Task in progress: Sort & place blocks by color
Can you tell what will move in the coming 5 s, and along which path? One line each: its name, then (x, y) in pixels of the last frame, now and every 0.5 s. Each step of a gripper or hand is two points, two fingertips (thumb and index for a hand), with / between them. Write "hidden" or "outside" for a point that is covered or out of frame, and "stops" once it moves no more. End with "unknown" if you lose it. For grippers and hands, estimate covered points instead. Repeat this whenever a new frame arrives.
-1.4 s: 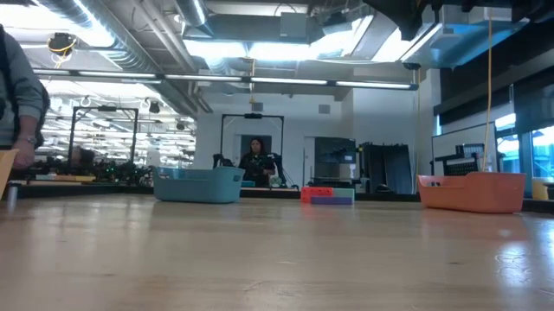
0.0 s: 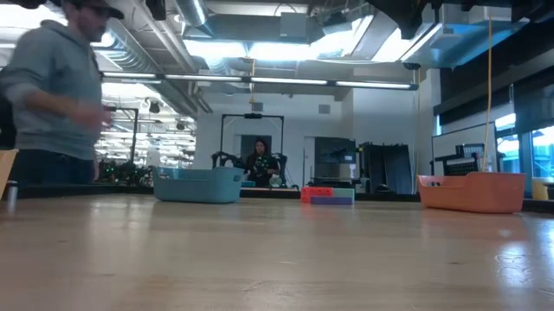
hand on the left: (106, 112)/(113, 120) (117, 135)/(119, 142) (128, 158)/(125, 164) (138, 181)/(132, 187) (132, 169)/(124, 178) (108, 96)/(96, 94) (123, 100)/(114, 101) (158, 114)/(151, 119) (218, 144)/(224, 154) (251, 109)/(259, 113) (276, 55)/(283, 51)
hand on the right: (95, 173)/(95, 180) (149, 174)/(149, 181) (203, 176)/(203, 183) (257, 177)/(257, 184) (269, 180)/(271, 187) (261, 182)/(263, 189) (249, 182)/(252, 189) (258, 182)/(261, 189) (276, 181)/(279, 188) stops
robot's right gripper: outside outside outside outside outside/(361, 2) outside/(361, 2) outside/(361, 3) outside/(361, 1) outside/(361, 1) outside/(361, 2) (351, 7)/(349, 41)

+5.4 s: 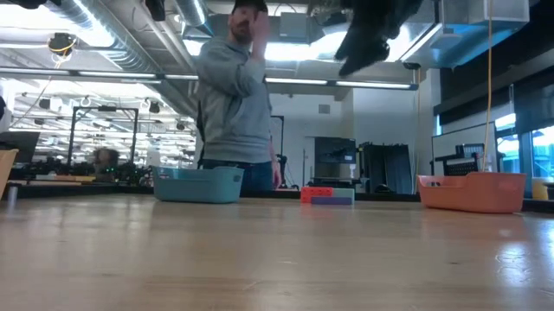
purple block: (332, 200) (332, 200) (332, 200) (331, 200) (328, 189) (328, 132) (327, 74) (308, 27) (305, 5) (308, 3) hidden
hand on the left: (255, 21)/(260, 11) (248, 21)/(255, 11) (176, 84)/(167, 76) (137, 96)/(128, 97) (108, 99)/(100, 106) outside outside outside outside outside outside
hand on the right: (274, 181)/(277, 188) (275, 182)/(279, 189) (278, 182)/(281, 189) (249, 180)/(252, 187) (189, 167)/(194, 174) (95, 154)/(97, 160) (2, 141)/(0, 147) outside outside outside outside
robot's left gripper: outside outside outside outside outside outside outside outside (250, 2)/outside (301, 5)/outside outside
robot's right gripper: (335, 65)/(341, 78) (332, 155)/(337, 156) (333, 195)/(342, 188) (332, 201)/(338, 197) (338, 202)/(340, 201) (383, 192)/(384, 193) (323, 73)/(325, 83) (309, 32)/(310, 44) (305, 10)/(306, 23) outside/(306, 4) outside/(305, 3)

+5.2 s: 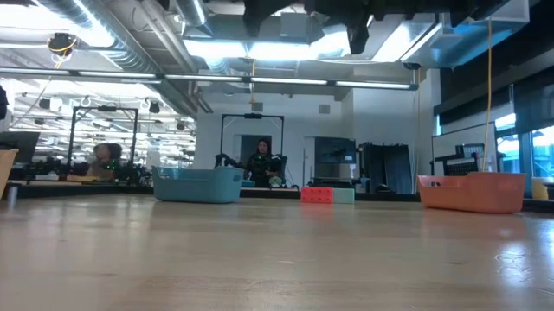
purple block: hidden hidden hidden (309, 4) (311, 6) (312, 8) (267, 13) (225, 18) (197, 34) (206, 97) (203, 159)
robot's left gripper: outside outside (297, 4)/outside (303, 4)/outside (330, 13)/outside (327, 2)/outside (304, 15)/(306, 5) (233, 17)/(233, 7) (211, 16)/(209, 6) (222, 106)/(225, 102) (217, 169)/(220, 168)
robot's right gripper: outside/(306, 3) outside/(306, 4) outside/(308, 0) outside/(309, 8) (309, 1)/(308, 14) (309, 1)/(308, 14) (334, 3)/(331, 37) outside/(361, 13) outside/(359, 6) outside/(359, 7) outside/(360, 12)

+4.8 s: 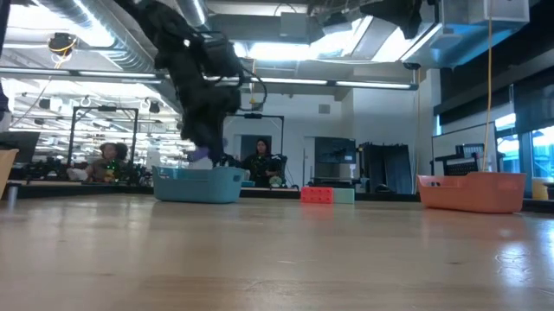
purple block: (206, 151) (199, 170) hidden hidden hidden hidden hidden hidden hidden hidden hidden
robot's left gripper: (218, 158)/(221, 156) (213, 173)/(216, 172) (210, 166)/(218, 164) (238, 44)/(245, 27) outside outside outside outside outside outside outside

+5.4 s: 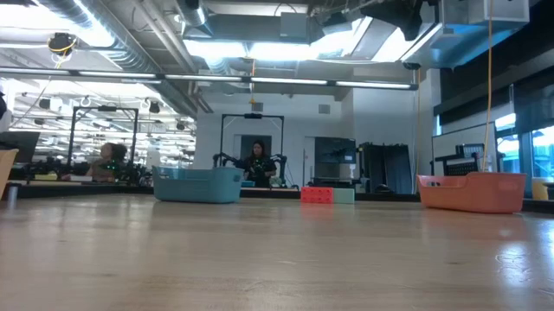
red block: hidden hidden hidden hidden hidden hidden hidden hidden (439, 66) (302, 10) (299, 4)
robot's right gripper: outside/(360, 12) (419, 1)/(422, 57) outside outside outside outside outside outside (379, 56)/(383, 78) outside/(296, 4) outside/(296, 2)

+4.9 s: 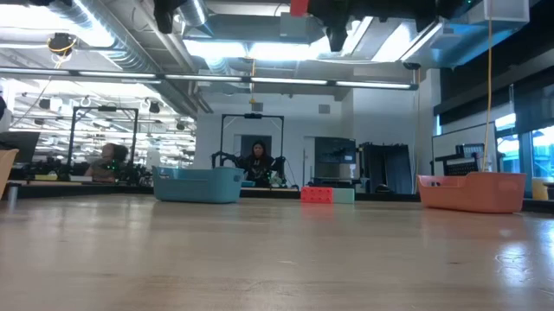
red block: (299, 3) (299, 4) (301, 5) (308, 10) (346, 49) (390, 96) (442, 162) (459, 188) hidden hidden hidden
robot's left gripper: outside outside outside outside outside outside stops
robot's right gripper: outside/(296, 2) outside/(296, 3) outside/(296, 3) outside/(302, 10) (315, 16)/(315, 29) (377, 84)/(382, 87) (447, 173)/(456, 172) (457, 193)/(469, 194) (450, 193)/(478, 195) (416, 122)/(438, 132) outside/(366, 3)

